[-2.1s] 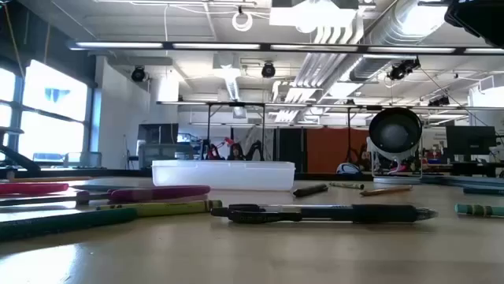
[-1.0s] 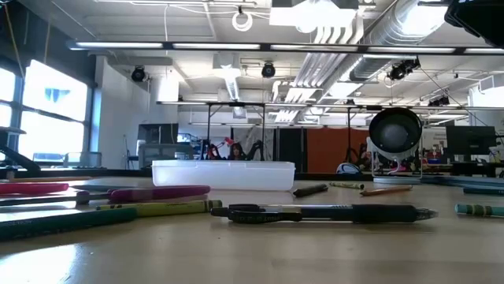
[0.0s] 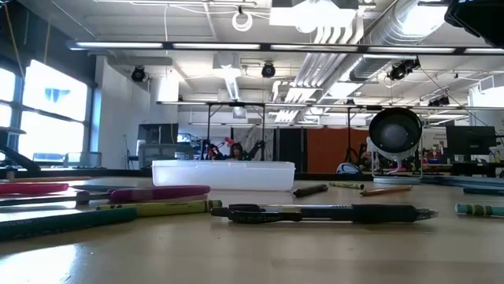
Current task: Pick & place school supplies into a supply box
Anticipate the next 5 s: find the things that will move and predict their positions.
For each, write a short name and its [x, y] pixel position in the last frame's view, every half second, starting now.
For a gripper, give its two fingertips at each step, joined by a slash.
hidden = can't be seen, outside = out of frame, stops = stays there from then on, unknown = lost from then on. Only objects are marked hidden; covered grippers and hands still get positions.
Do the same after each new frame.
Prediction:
robot's left gripper: outside outside outside outside outside outside [128, 17]/[131, 3] [122, 90]/[133, 86] [109, 133]/[122, 135] [83, 154]/[98, 158] [83, 156]/[99, 160]
robot's right gripper: [457, 10]/[457, 10] [457, 10]/[457, 10] [458, 10]/[457, 10] [457, 10]/[457, 10] [457, 10]/[457, 10] [458, 10]/[457, 10] [457, 10]/[457, 10] [446, 17]/[446, 17] stops

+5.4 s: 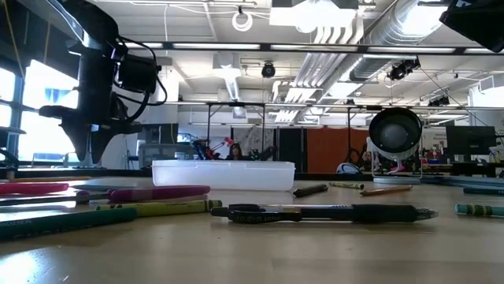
orange pencil: [50, 179] [50, 179] [50, 179] [50, 179] [49, 179] [53, 179] [78, 179] [110, 180] [129, 182] [141, 182] [134, 182]
robot's left gripper: [83, 156]/[99, 160] [99, 158]/[114, 160] [84, 165]/[99, 169] [65, 156]/[79, 163] [69, 166]/[84, 172] [71, 182]/[76, 183] [110, 175]/[110, 175] [133, 167]/[137, 167] [149, 180]/[158, 181] [151, 191]/[159, 192] [160, 179]/[162, 179]

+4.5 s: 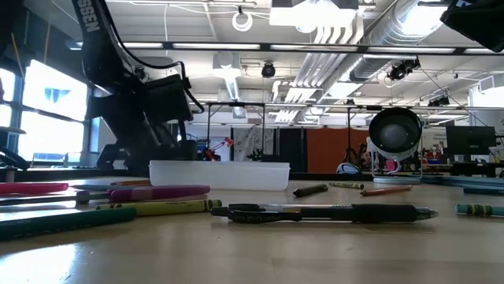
translucent plastic supply box: [219, 175] [220, 175] [220, 175] [219, 175] [218, 175] [217, 175] [214, 175] [214, 175] [214, 175] [212, 175] [202, 174]
orange pencil: [141, 182] [134, 182] [122, 182] [120, 182] [123, 182] [125, 182] [120, 182] stops
robot's left gripper: [151, 191]/[159, 192] [160, 179]/[162, 179] [164, 153]/[166, 153] [143, 181]/[161, 182] [139, 189]/[148, 190] [142, 188]/[144, 188] [151, 172]/[151, 172] [140, 182]/[148, 182] [139, 156]/[143, 156] [119, 174]/[137, 175] [117, 186]/[131, 186]

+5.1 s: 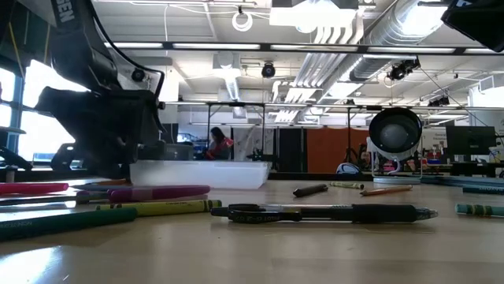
orange pencil: [118, 182] [117, 182] [113, 181] [113, 181] [113, 181] [111, 182] [108, 182] [106, 182] [87, 181] [64, 180] [55, 180]
robot's left gripper: [120, 186]/[129, 186] [128, 181]/[130, 181] [137, 143]/[138, 142] [122, 161]/[131, 160] [101, 177]/[113, 177] [102, 186]/[114, 187] [103, 189]/[114, 190] [110, 187]/[112, 187] [107, 159]/[107, 159] [130, 106]/[137, 107] [148, 78]/[155, 79]
robot's right gripper: [448, 16]/[448, 16] [448, 16]/[448, 16] [448, 16]/[448, 16] [448, 16]/[448, 16] [448, 16]/[448, 16] [448, 16]/[448, 16] [448, 16]/[448, 16] [448, 16]/[448, 16] [449, 9]/[449, 9] outside outside

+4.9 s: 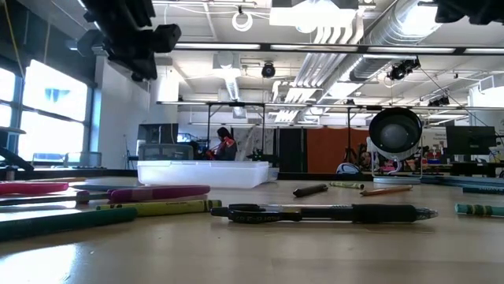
orange pencil: [55, 180] [55, 180] [55, 180] [53, 180] [47, 181] [53, 181] [58, 181] [61, 181] [61, 181] [63, 181] [68, 181]
robot's left gripper: [150, 78]/[158, 78] [95, 111]/[103, 113] [58, 135]/[74, 141] [66, 144]/[82, 152] [75, 174]/[87, 176] [85, 164]/[97, 166] [58, 143]/[74, 144] [7, 156]/[29, 161] [20, 184]/[41, 186] [30, 185]/[51, 186] [29, 188]/[50, 189]
robot's right gripper: outside [387, 10]/[387, 10] [382, 18]/[382, 18] [384, 16]/[384, 16] [384, 16]/[384, 16] [384, 16]/[384, 16] [384, 18]/[384, 18] [384, 28]/[384, 28] [388, 23]/[388, 23] [388, 23]/[388, 23] [387, 18]/[387, 18]

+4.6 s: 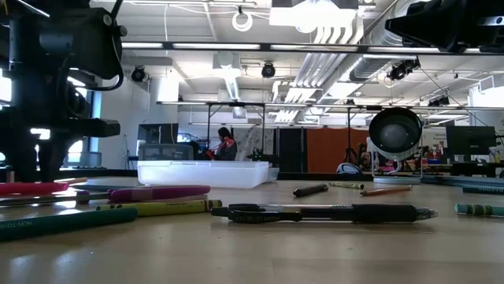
orange pencil: [63, 181] [69, 181] [75, 180] [111, 154] [160, 111] [213, 146] hidden hidden hidden hidden hidden
robot's left gripper: [30, 185]/[51, 186] [24, 193]/[46, 194] [35, 193]/[36, 193] [75, 133]/[75, 133] [134, 92]/[134, 92] [177, 143]/[177, 143] [155, 158]/[154, 158] [170, 157]/[169, 160] [194, 136]/[198, 138] [214, 89]/[219, 90] [196, 77]/[199, 78]
robot's right gripper: [388, 22]/[388, 22] [388, 18]/[388, 18] [388, 18]/[388, 18] [388, 16]/[388, 16] [388, 15]/[388, 15] [388, 12]/[388, 12] [387, 12]/[387, 12] [387, 12]/[387, 12] [358, 52]/[358, 52] [342, 125]/[342, 125] [336, 155]/[339, 154]

